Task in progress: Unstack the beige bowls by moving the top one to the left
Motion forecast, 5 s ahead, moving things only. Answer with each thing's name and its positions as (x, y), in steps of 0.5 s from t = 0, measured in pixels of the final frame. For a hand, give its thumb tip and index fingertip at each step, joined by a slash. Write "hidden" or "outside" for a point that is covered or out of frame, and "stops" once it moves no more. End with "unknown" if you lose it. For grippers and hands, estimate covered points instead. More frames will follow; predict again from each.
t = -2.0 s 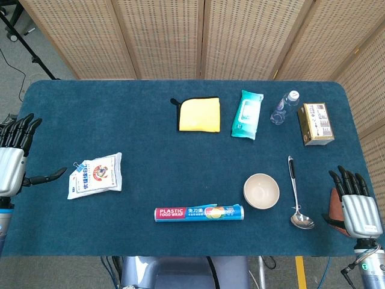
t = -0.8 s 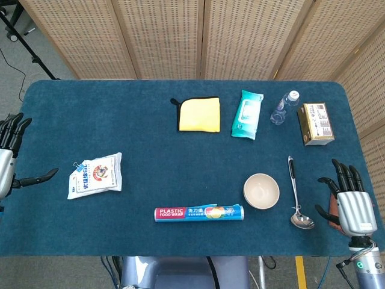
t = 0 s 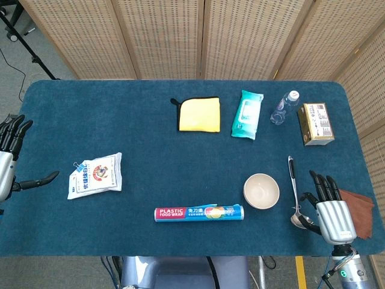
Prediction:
left hand: (58, 172)/(32, 121) (55, 175)/(27, 123) (52, 176)/(24, 124) (50, 175)/(22, 124) (49, 175)/(20, 123) (49, 176)/(21, 124) (49, 176)/(20, 125) (47, 177)/(18, 125) stops
right hand: (300, 217)/(301, 199) (285, 225)/(287, 211) (275, 225)/(276, 214) (268, 222)/(269, 212) (266, 214)/(265, 210) (268, 212)/(266, 209) (268, 211)/(265, 207) (265, 211)/(262, 206) stops

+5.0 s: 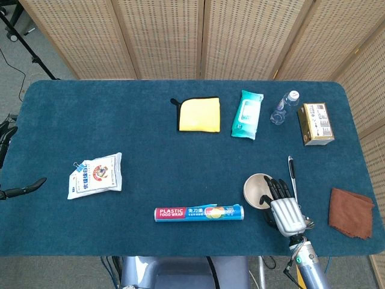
right hand: (265, 210)/(261, 204) (265, 210)/(261, 204) (265, 210)/(261, 204) (266, 210)/(262, 204) (267, 210)/(263, 204) (267, 210)/(264, 205) (267, 210)/(265, 207) (267, 210)/(265, 208) (268, 210)/(265, 208) (268, 207)/(266, 205) (268, 203)/(267, 200)

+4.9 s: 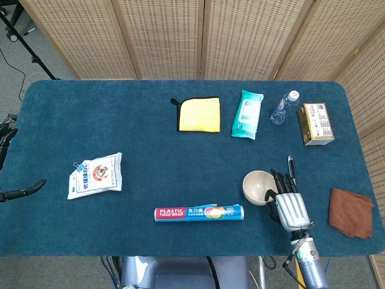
beige bowl: (260, 187) (260, 186) (260, 185) (253, 177) (240, 175) (227, 176) (218, 177) (215, 177) stops
left hand: (46, 180)/(17, 129) (45, 180)/(16, 128) (45, 180)/(16, 128) (42, 180)/(5, 129) (31, 179)/(0, 131) (18, 181)/(0, 134) (11, 183)/(0, 137) (10, 184)/(0, 138) (14, 184)/(0, 139) (21, 185)/(0, 141) (31, 190)/(0, 146)
right hand: (268, 204)/(266, 200) (269, 200)/(268, 197) (269, 195)/(268, 192) (262, 187)/(261, 184) (250, 188)/(248, 184) (237, 191)/(234, 188) (226, 191)/(224, 188) (222, 193)/(221, 189) (227, 194)/(225, 177) (237, 196)/(233, 163) (263, 202)/(262, 166)

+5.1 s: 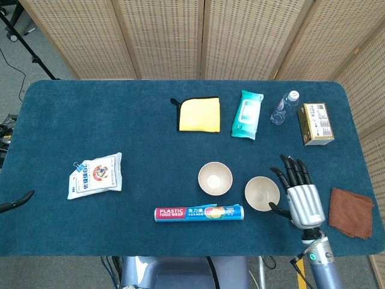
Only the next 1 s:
left hand: (34, 191)/(0, 148) (44, 199)/(10, 157) (45, 204)/(13, 163)
right hand: (269, 204)/(271, 169) (309, 213)/(315, 176) (311, 210)/(318, 175)

